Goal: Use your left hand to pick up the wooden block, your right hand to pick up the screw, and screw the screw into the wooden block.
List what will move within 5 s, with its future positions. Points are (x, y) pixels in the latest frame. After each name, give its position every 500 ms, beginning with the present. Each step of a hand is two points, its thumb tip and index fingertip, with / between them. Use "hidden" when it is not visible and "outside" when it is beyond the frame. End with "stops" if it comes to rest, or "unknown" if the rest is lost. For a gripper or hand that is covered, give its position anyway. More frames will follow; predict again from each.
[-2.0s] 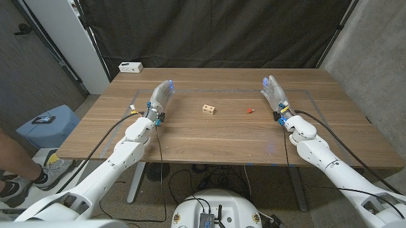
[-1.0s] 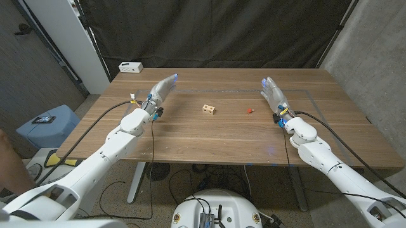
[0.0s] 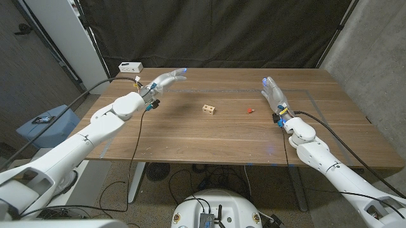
left robot hand: (186, 79)/(185, 70) (189, 83)/(192, 74) (193, 88)/(199, 78) (195, 91)/(204, 81) (197, 94)/(206, 84) (199, 97)/(209, 87) (200, 101)/(209, 91) (201, 106)/(210, 95) (202, 108)/(211, 98) (203, 111)/(211, 101) (204, 112)/(212, 103)

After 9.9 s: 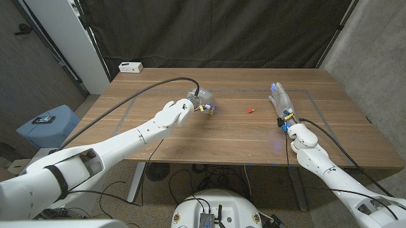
wooden block with holes: (209, 110) (209, 107) (211, 102) (213, 97) (215, 93) (216, 91) (217, 90) stops
left robot hand: (207, 113)/(213, 108) (208, 110)/(213, 104) (209, 105)/(213, 99) (211, 101)/(215, 94) (213, 97)/(216, 90) (214, 95)/(216, 88) (215, 93)/(216, 86) stops
right robot hand: (269, 97)/(273, 84) (268, 96)/(273, 84) (269, 95)/(272, 82) (269, 94)/(270, 81) (269, 93)/(267, 81) (266, 90)/(263, 81) (260, 88)/(260, 81) (258, 90)/(258, 83) (258, 93)/(257, 84) (258, 96)/(256, 86) (258, 100)/(255, 89)

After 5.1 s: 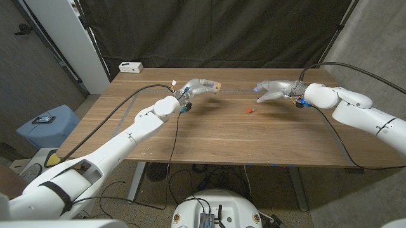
right robot hand: (258, 101)/(254, 89) (256, 104)/(251, 91) (256, 106)/(249, 93) (255, 110)/(249, 97) (253, 111)/(247, 98) (252, 112)/(246, 100) (252, 112)/(246, 102) (252, 113)/(246, 103) stops

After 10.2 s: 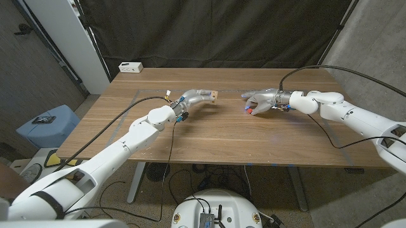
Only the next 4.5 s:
red-headed screw: (251, 111) (251, 110) (251, 110) (251, 110) (251, 109) (251, 108) (251, 107) (251, 103) (251, 98) (251, 94)
right robot hand: (252, 114)/(246, 109) (251, 113)/(247, 109) (251, 113)/(247, 109) (252, 114)/(248, 110) (252, 113)/(248, 109) (252, 112)/(249, 107) (252, 110)/(249, 105) (251, 107)/(249, 101) (250, 102)/(250, 96) (250, 98)/(250, 92)

